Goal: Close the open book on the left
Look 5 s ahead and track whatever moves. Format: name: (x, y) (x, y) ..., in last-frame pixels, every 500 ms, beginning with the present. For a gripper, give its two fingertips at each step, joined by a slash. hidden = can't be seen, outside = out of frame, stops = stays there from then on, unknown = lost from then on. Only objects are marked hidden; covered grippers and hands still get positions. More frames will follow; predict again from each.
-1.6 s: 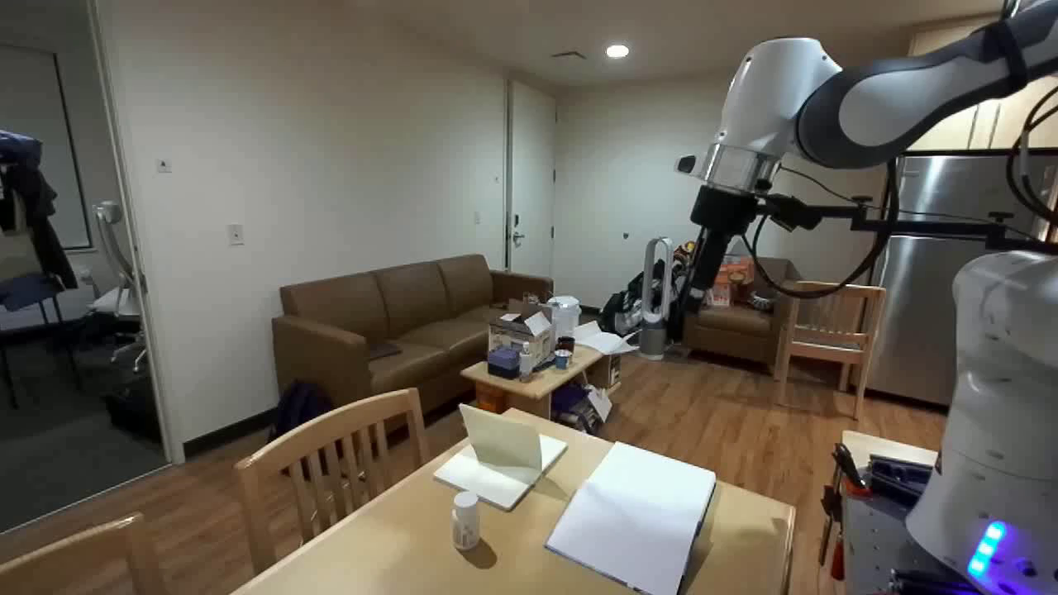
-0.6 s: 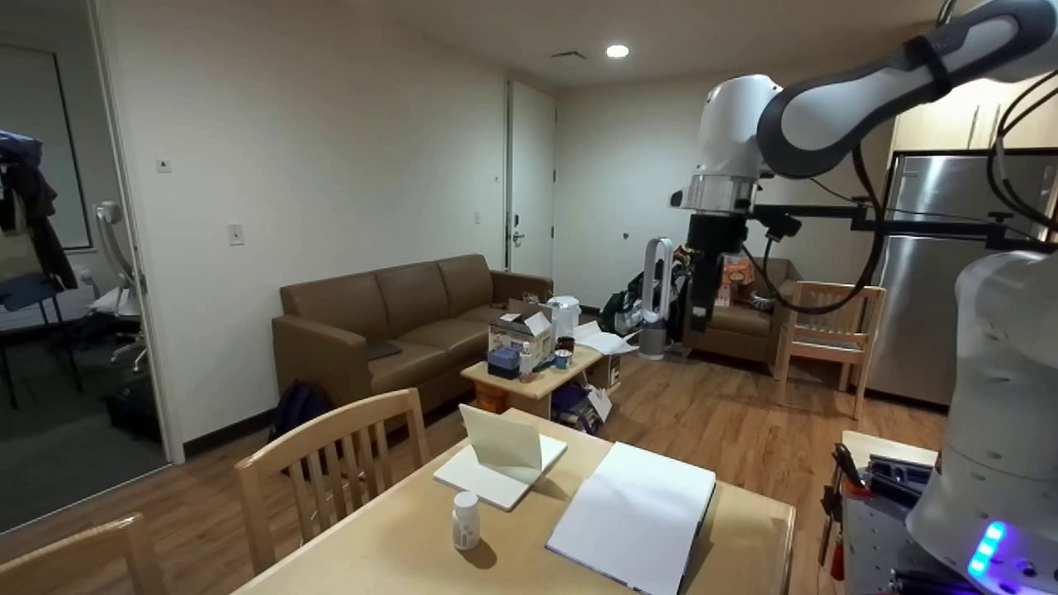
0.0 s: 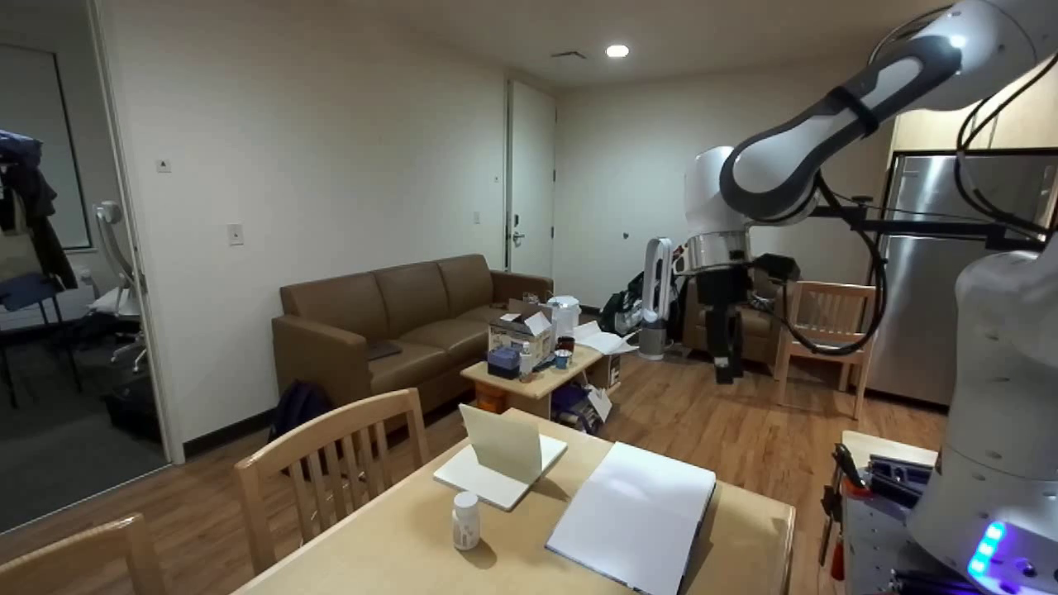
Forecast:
gripper: (736, 376)/(725, 383) (779, 430)/(771, 435) (778, 434)/(772, 441) (727, 422)/(736, 437) (700, 418)/(717, 431) (706, 417)/(725, 432) (723, 414)/(739, 432) (724, 411)/(740, 429) (724, 411)/(740, 429) (740, 417)/(755, 432) (762, 419)/(775, 427)

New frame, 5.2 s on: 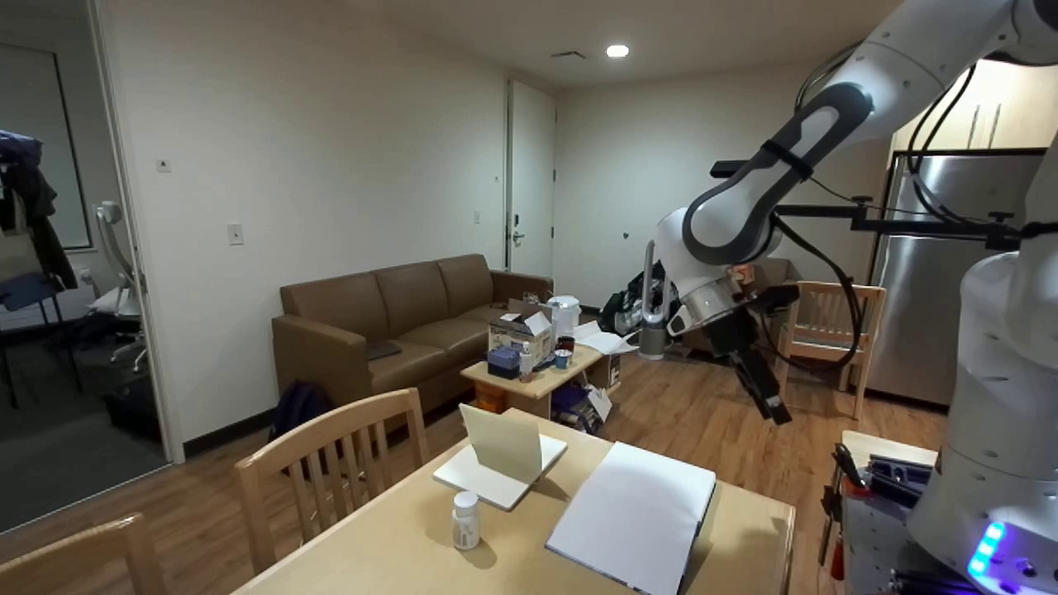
gripper: (772, 417)/(784, 423) (775, 416)/(787, 421) (777, 416)/(792, 422) (793, 457)/(804, 461) (802, 509)/(818, 513) (801, 523)/(817, 526) (787, 516)/(791, 512) (704, 506)/(716, 509) (684, 510)/(699, 513) (671, 497)/(686, 499) (618, 455)/(634, 456)

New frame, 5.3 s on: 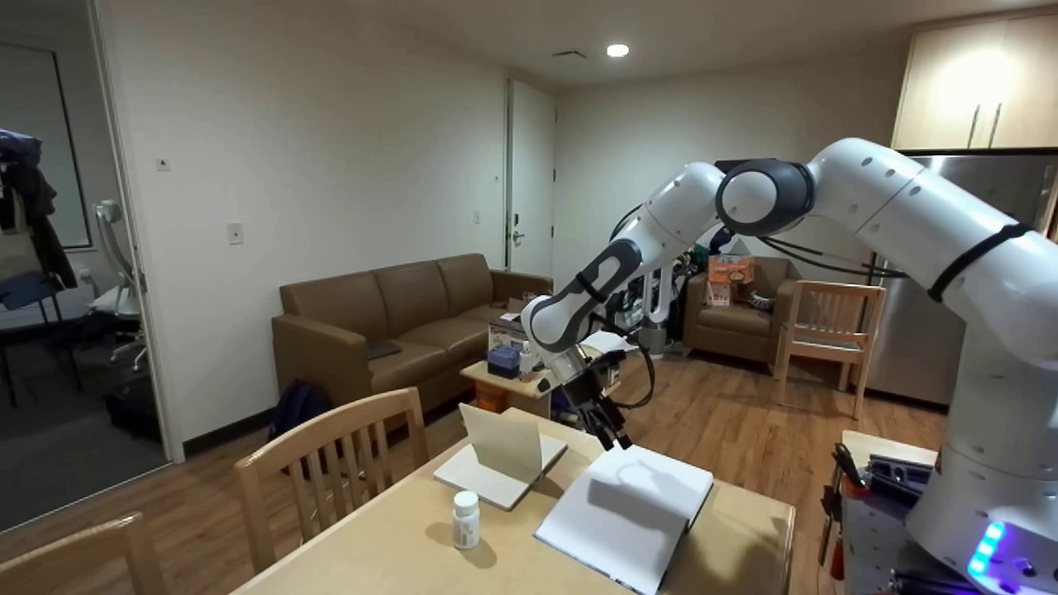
gripper: (612, 449)/(627, 448) (600, 456)/(620, 453) (602, 457)/(622, 451) (605, 465)/(628, 454) (626, 462)/(647, 440) (628, 460)/(649, 438) (628, 460)/(649, 438) (622, 445)/(644, 422) (632, 479)/(656, 453) (629, 481)/(653, 453) (623, 483)/(648, 453)

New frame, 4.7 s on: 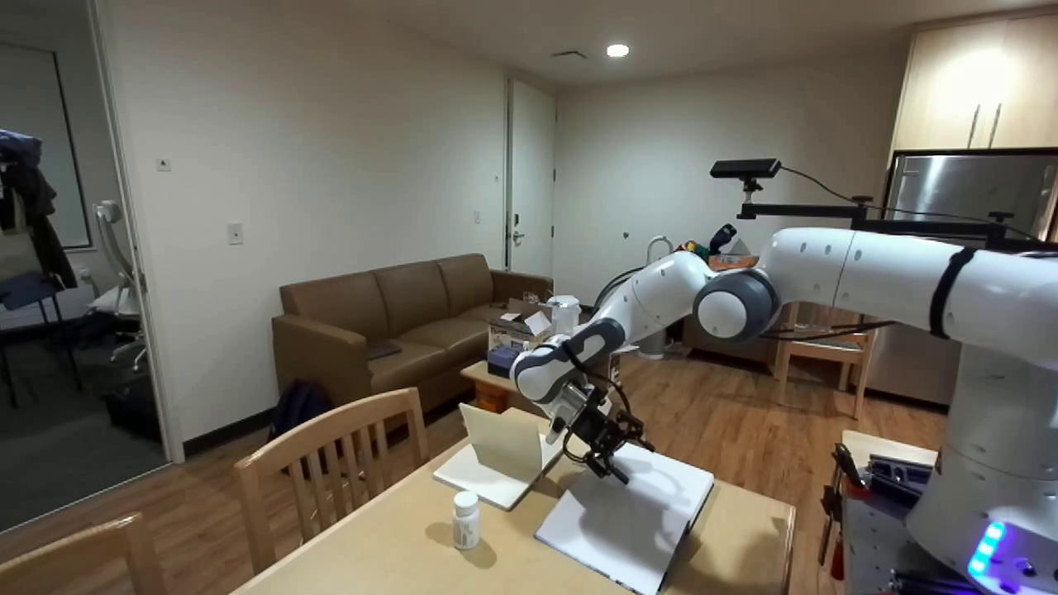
gripper: (629, 481)/(653, 452) (619, 487)/(644, 456) (626, 478)/(648, 445) (614, 477)/(638, 454) (614, 477)/(637, 456) (611, 479)/(634, 466) (603, 475)/(626, 464) (593, 470)/(618, 461) (597, 477)/(623, 468) (596, 474)/(622, 465) (578, 468)/(606, 459)

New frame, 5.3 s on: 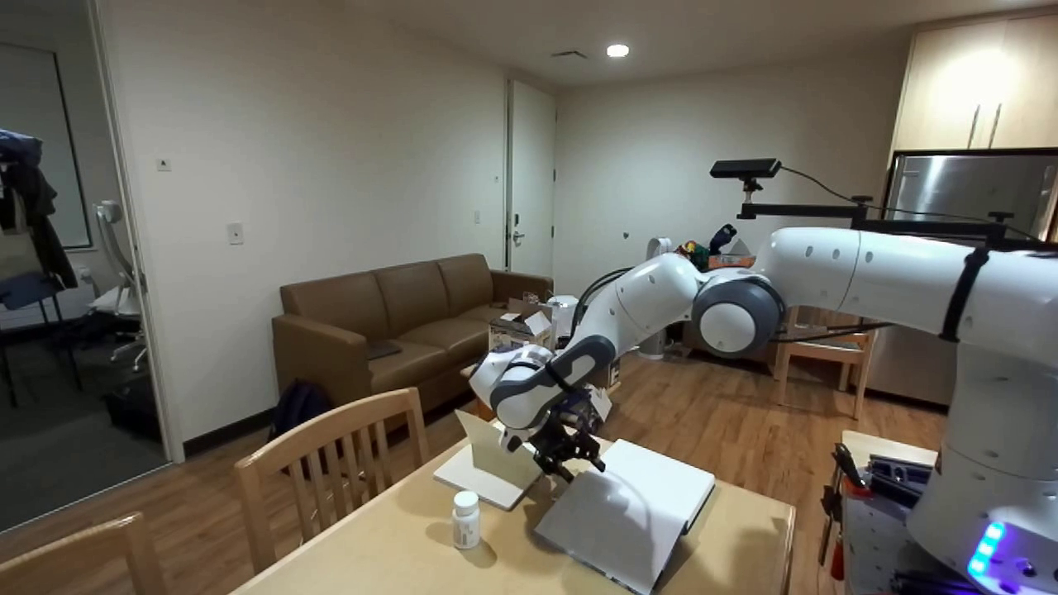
large hardcover textbook: (627, 516) (627, 516) (629, 517) (630, 517) (630, 517) (630, 517) (631, 517) (631, 517) (629, 512) (625, 502) (622, 492)
gripper: (573, 479)/(602, 469) (577, 492)/(606, 480) (578, 503)/(608, 488) (579, 505)/(608, 489) (579, 505)/(608, 488) (579, 505)/(608, 488) (579, 504)/(608, 489) (588, 503)/(604, 495) (592, 505)/(601, 500) (584, 500)/(593, 494) (579, 495)/(589, 490)

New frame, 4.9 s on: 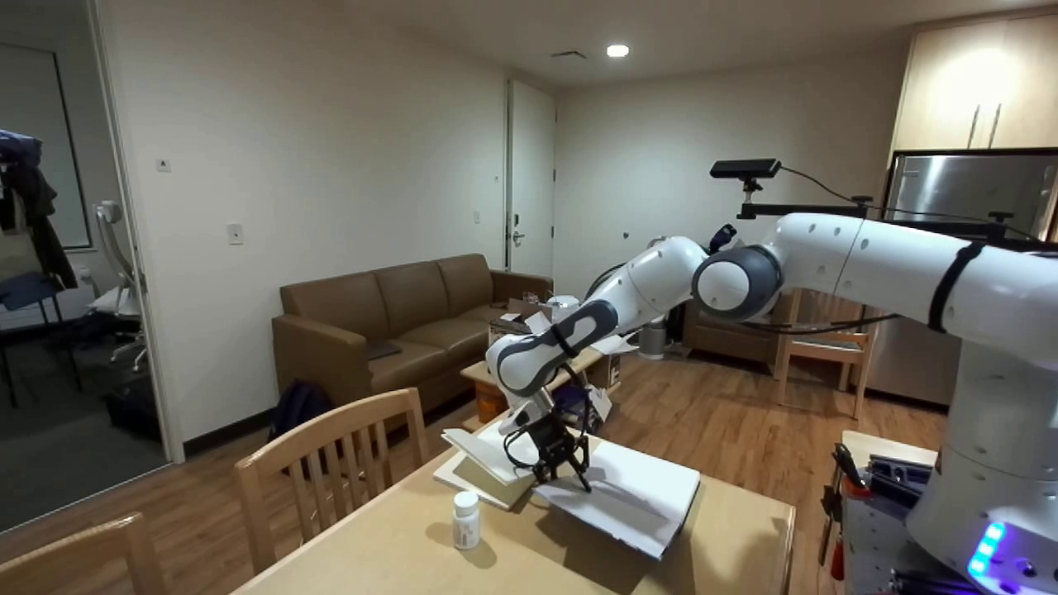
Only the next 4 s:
large hardcover textbook: (622, 494) (621, 486) (617, 483) (628, 490) (625, 498) (616, 506) (607, 514) stops
gripper: (579, 496)/(589, 491) (579, 488)/(589, 483) (566, 474)/(577, 473) (570, 470)/(581, 471) (552, 451)/(564, 456) (543, 438)/(572, 453) (541, 439)/(570, 454) (541, 439)/(572, 455) (525, 431)/(563, 447)

